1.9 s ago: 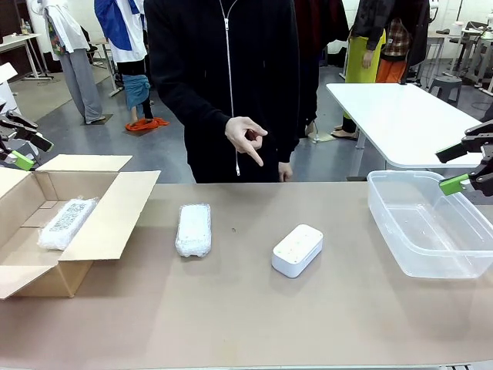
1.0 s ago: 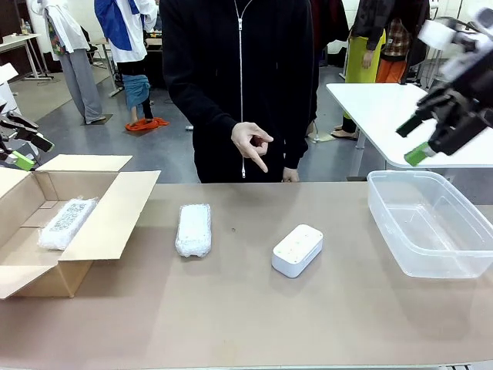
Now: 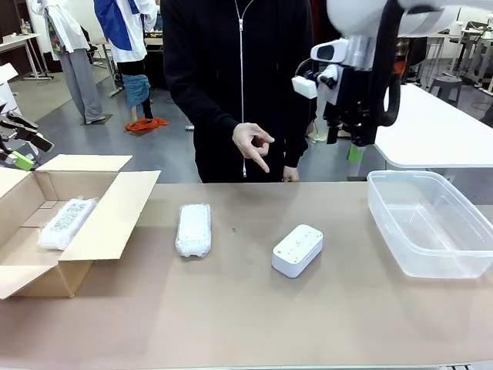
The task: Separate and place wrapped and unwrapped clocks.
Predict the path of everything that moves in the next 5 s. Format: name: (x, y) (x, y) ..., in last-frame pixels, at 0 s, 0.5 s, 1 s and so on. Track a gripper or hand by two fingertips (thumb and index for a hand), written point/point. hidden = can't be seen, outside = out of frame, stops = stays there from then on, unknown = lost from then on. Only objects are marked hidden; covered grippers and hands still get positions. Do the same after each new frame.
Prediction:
white rectangular clock: (297, 251) (297, 251) (297, 251) (297, 251) (297, 251) (297, 251) (297, 251) (297, 251) (297, 249) (300, 241) (300, 215)
hand on the left: (273, 140)/(268, 171) (271, 140)/(266, 171) (271, 140)/(266, 172) (272, 141)/(267, 172) (273, 142)/(268, 173) (271, 143)/(266, 173) (271, 143)/(266, 173) (270, 141)/(265, 171) (264, 133)/(258, 160) (237, 102)/(231, 111) (211, 151)/(206, 153)
robot's right gripper: (330, 144)/(349, 162) (305, 177)/(324, 196) (291, 206)/(310, 224) (286, 220)/(307, 237) (287, 229)/(309, 247) (291, 236)/(314, 254) (291, 238)/(314, 256) (295, 243)/(309, 254) (299, 247)/(304, 252) (305, 243)/(306, 243) (304, 209)/(313, 221)

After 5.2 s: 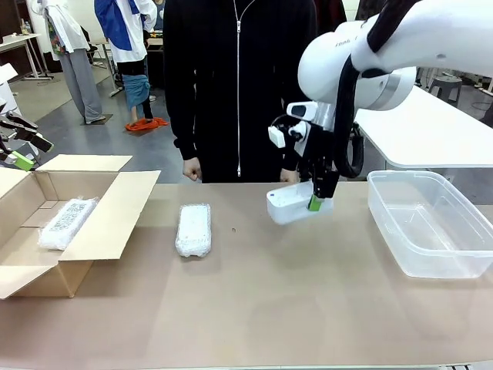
white rectangular clock: (300, 203) (295, 174) (289, 167) (291, 168) (293, 170) (293, 170) (296, 167) (302, 161) (345, 153) (390, 164) (418, 189)
robot's right gripper: (304, 198)/(309, 206) (301, 174)/(301, 175) (285, 158)/(290, 172) (300, 162)/(303, 178) (300, 163)/(303, 179) (300, 163)/(303, 179) (300, 163)/(303, 179) (310, 156)/(309, 171) (361, 152)/(349, 162) (408, 164)/(389, 169) (440, 195)/(417, 196)

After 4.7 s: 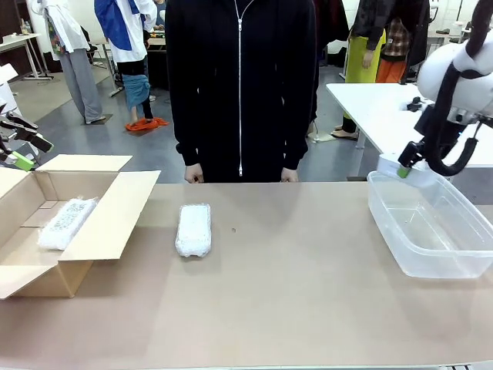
white rectangular clock: (408, 170) (424, 201) (418, 214) (413, 224) stops
robot's right gripper: (426, 175)/(405, 178) (440, 206)/(417, 207) (430, 218)/(405, 221) (431, 217)/(404, 221) (440, 206)/(411, 209) (458, 178)/(425, 182) (465, 158)/(429, 162) (462, 154)/(427, 158) stops

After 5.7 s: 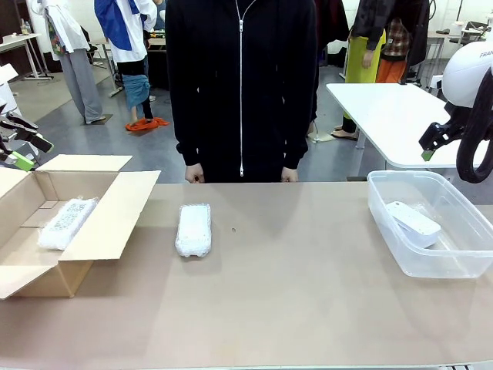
hand on the left: (203, 182)/(197, 183) (203, 182)/(198, 183) (203, 182)/(198, 183) (203, 182)/(198, 183) (203, 182)/(197, 183) (203, 182)/(197, 183) (203, 182)/(197, 183) (202, 182)/(197, 183) (202, 182)/(197, 183) (195, 182)/(188, 183) (186, 182)/(180, 183)
hand on the right: (283, 181)/(288, 183) (283, 181)/(288, 183) (283, 181)/(289, 183) (283, 181)/(289, 183) (283, 181)/(288, 183) (283, 181)/(288, 183) (279, 176)/(284, 177) (260, 148)/(266, 150) (240, 121)/(248, 123) (211, 146)/(219, 169) (202, 150)/(208, 173)
robot's right gripper: (463, 154)/(427, 158) (463, 154)/(427, 158) (472, 147)/(440, 150) (479, 149)/(482, 144) (482, 119)/outside (462, 117)/(477, 108) (462, 122)/(478, 119) stops

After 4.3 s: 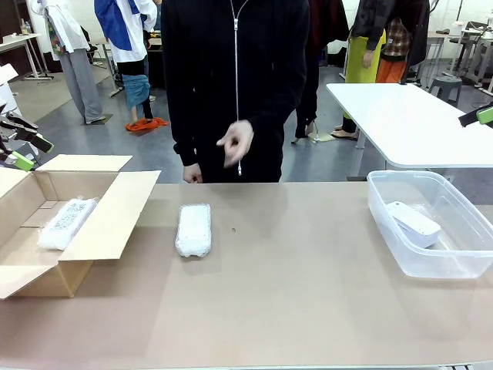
hand on the left: (201, 182)/(195, 183) (185, 182)/(179, 183) (187, 182)/(182, 183) (187, 183)/(182, 184) (198, 182)/(192, 183) (198, 182)/(192, 182) (199, 182)/(193, 182) (200, 182)/(194, 182) (201, 181)/(195, 182) (202, 181)/(196, 182) outside
hand on the right: (217, 144)/(226, 166) (203, 150)/(208, 172) (202, 152)/(209, 175) (204, 152)/(210, 178) (212, 149)/(218, 175) (212, 147)/(217, 173) (213, 147)/(218, 173) stops
robot's left gripper: (31, 168)/(50, 150) (31, 168)/(50, 150) (31, 168)/(50, 150) (31, 168)/(50, 150) (49, 159)/(63, 144) (94, 152)/(99, 138) (149, 144)/(133, 138) (197, 161)/(173, 162) (209, 180)/(181, 183) (212, 200)/(182, 201) (209, 214)/(178, 215)

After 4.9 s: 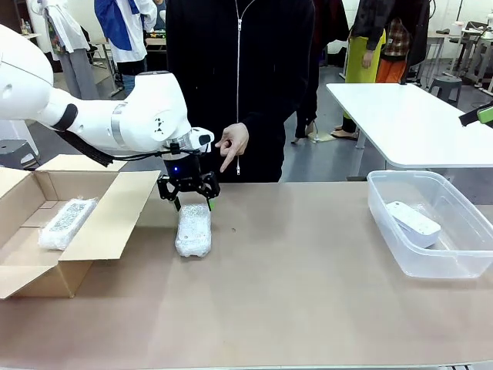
bubble-wrapped white clock: (193, 230) (193, 230) (193, 230) (193, 230) (193, 230) (193, 230) (192, 231) (190, 228) (185, 209) (181, 189) (178, 179)
hand on the right: (216, 146)/(221, 171) (217, 146)/(222, 172) (218, 146)/(224, 172) (219, 146)/(224, 172) (217, 146)/(223, 172) (217, 146)/(223, 172) (218, 146)/(224, 172) (219, 142)/(225, 168) (245, 100)/(249, 116) (273, 90)/(276, 95) (281, 165)/(285, 166)
robot's left gripper: (210, 210)/(179, 211) (209, 221)/(178, 222) (211, 224)/(179, 225) (210, 227)/(179, 227) (210, 227)/(179, 227) (209, 228)/(180, 228) (203, 230)/(187, 230) (196, 231)/(193, 231) (199, 207)/(177, 207) (190, 183)/(185, 183) (198, 174)/(170, 171)

